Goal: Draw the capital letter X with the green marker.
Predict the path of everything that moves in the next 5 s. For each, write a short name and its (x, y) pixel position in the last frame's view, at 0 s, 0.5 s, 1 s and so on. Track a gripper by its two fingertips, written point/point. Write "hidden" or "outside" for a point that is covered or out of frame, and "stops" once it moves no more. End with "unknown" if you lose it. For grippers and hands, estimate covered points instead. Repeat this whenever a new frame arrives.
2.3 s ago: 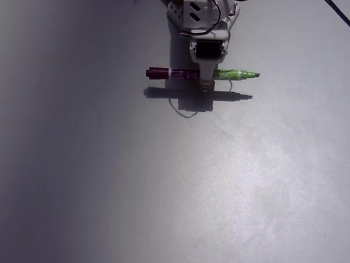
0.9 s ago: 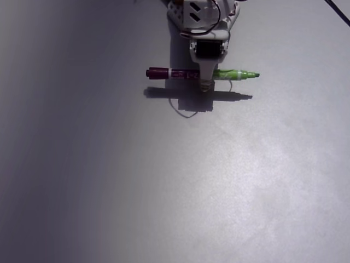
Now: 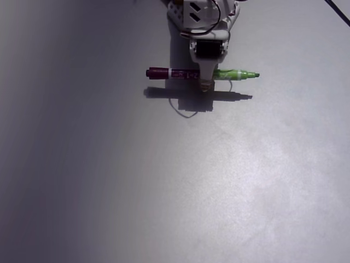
green and purple marker: (201, 74) (205, 75) (200, 77) (209, 83) (127, 48) (63, 89) (67, 113) (70, 135) (97, 131) (115, 133) (104, 150)
white robot gripper: (205, 91)/(205, 88) (209, 91)/(209, 88) (205, 94)/(205, 90) (219, 102)/(214, 98) (130, 77)/(119, 76) (54, 109)/(44, 106) (58, 133)/(48, 130) (62, 153)/(52, 150) (91, 149)/(82, 146) (111, 152)/(102, 149) (99, 172)/(89, 170)

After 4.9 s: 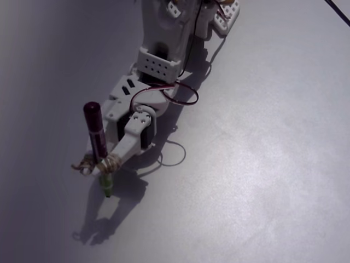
green and purple marker: (100, 152) (109, 147) (104, 146) (91, 114) (111, 129) (167, 123) (195, 106) (199, 88) (202, 83) (196, 79) (193, 77)
white robot gripper: (95, 174)/(85, 172) (105, 168)/(96, 166) (100, 165)/(91, 163) (87, 130)/(77, 127) (108, 150)/(100, 148) (170, 144)/(170, 139) (200, 123)/(200, 119) (205, 105)/(205, 101) (208, 100)/(207, 96) (202, 96)/(201, 92) (199, 94)/(199, 90)

